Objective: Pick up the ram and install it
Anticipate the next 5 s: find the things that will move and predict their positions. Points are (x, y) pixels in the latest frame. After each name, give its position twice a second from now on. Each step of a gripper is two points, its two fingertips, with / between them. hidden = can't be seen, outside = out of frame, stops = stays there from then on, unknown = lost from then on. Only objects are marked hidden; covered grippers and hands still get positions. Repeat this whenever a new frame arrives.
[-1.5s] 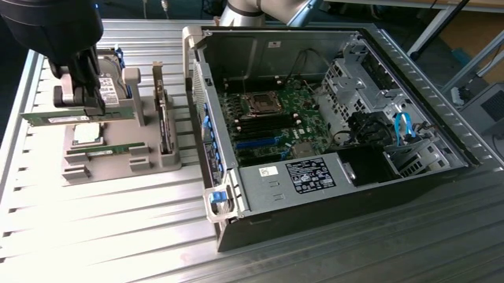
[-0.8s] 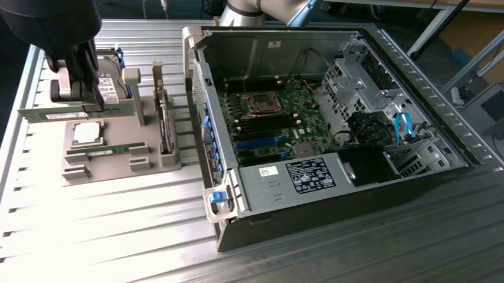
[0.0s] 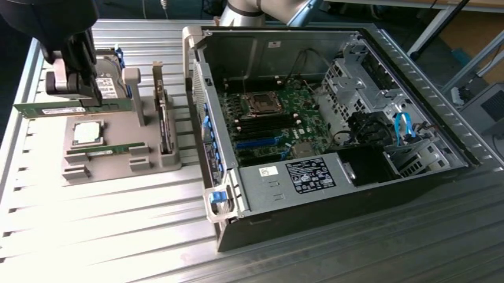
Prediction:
green RAM stick: (75, 108) (74, 106) (73, 104) (72, 102) (76, 101) (84, 100) (92, 100) (99, 99) (107, 99) (115, 98) (125, 97)
gripper: (74, 111)/(73, 113) (72, 109)/(72, 110) (71, 106)/(71, 108) (71, 105)/(70, 107) (75, 105)/(75, 106) (84, 104)/(84, 105) (91, 103)/(91, 104) (98, 102)/(98, 104) (105, 101)/(104, 103) (114, 100)/(114, 102) (125, 99)/(125, 101)

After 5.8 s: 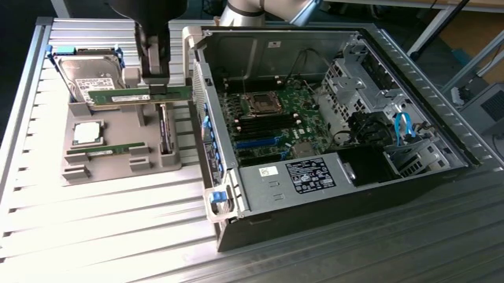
green RAM stick: (141, 96) (151, 95) (160, 94) (168, 93) (184, 92) (198, 91) (211, 90) (223, 89) (233, 88) (243, 87) (253, 86)
gripper: (140, 98)/(140, 100) (151, 97)/(151, 99) (158, 97)/(158, 98) (168, 96)/(168, 97) (180, 95)/(180, 96) (192, 94)/(192, 95) (209, 93)/(209, 94) (220, 92)/(220, 93) (231, 91)/(231, 92) (241, 90)/(241, 92) (249, 90)/(250, 91)

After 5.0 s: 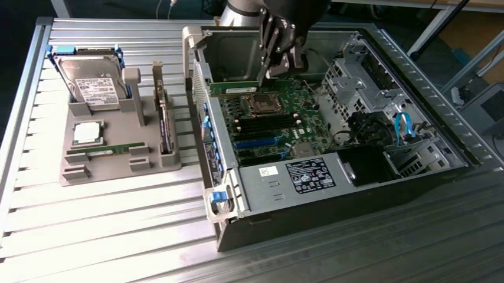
green RAM stick: (253, 86) (263, 86) (272, 85) (280, 85) (288, 84) (291, 85) (291, 86) (289, 91) (288, 94) stops
gripper: (249, 90)/(250, 91) (259, 89)/(260, 90) (268, 88)/(268, 89) (279, 87)/(279, 89) (286, 87)/(287, 88) (290, 87)/(291, 88) (289, 89)/(290, 90) (287, 94)/(288, 95) stops

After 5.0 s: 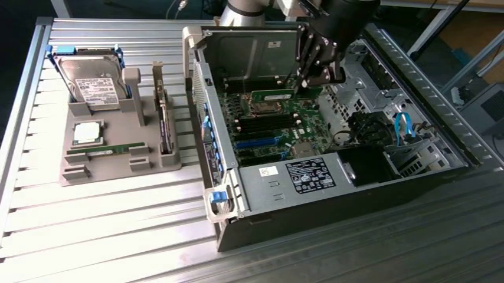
green RAM stick: (287, 94) (286, 94) (285, 91) (284, 86) (284, 84) (283, 83) (283, 84) (282, 85) (281, 87) (279, 90) (278, 92)
gripper: (285, 96)/(285, 97) (285, 96)/(285, 97) (283, 92)/(283, 93) (281, 89)/(282, 90) (280, 86)/(281, 87) (279, 85)/(280, 86) (279, 86)/(280, 87) (279, 87)/(279, 88) (278, 90)/(278, 91) (277, 93)/(277, 94) (276, 95)/(276, 96)

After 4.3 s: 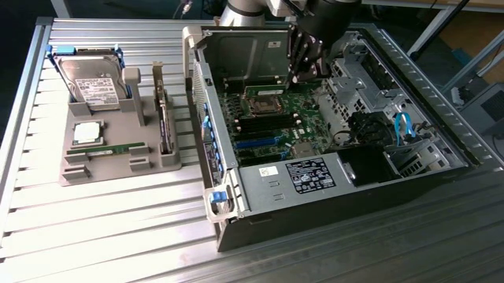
green RAM stick: (280, 89) (279, 91) (280, 93) (285, 93) (287, 92) (287, 93) (286, 95) (286, 98) (285, 100) (284, 103) (282, 106)
gripper: (277, 92)/(277, 93) (276, 95)/(277, 96) (276, 96)/(277, 97) (283, 95)/(283, 96) (286, 95)/(286, 96) (286, 95)/(286, 96) (286, 95)/(286, 96) (285, 96)/(286, 97) (283, 102)/(284, 103) (282, 105)/(283, 106) (281, 108)/(282, 109)

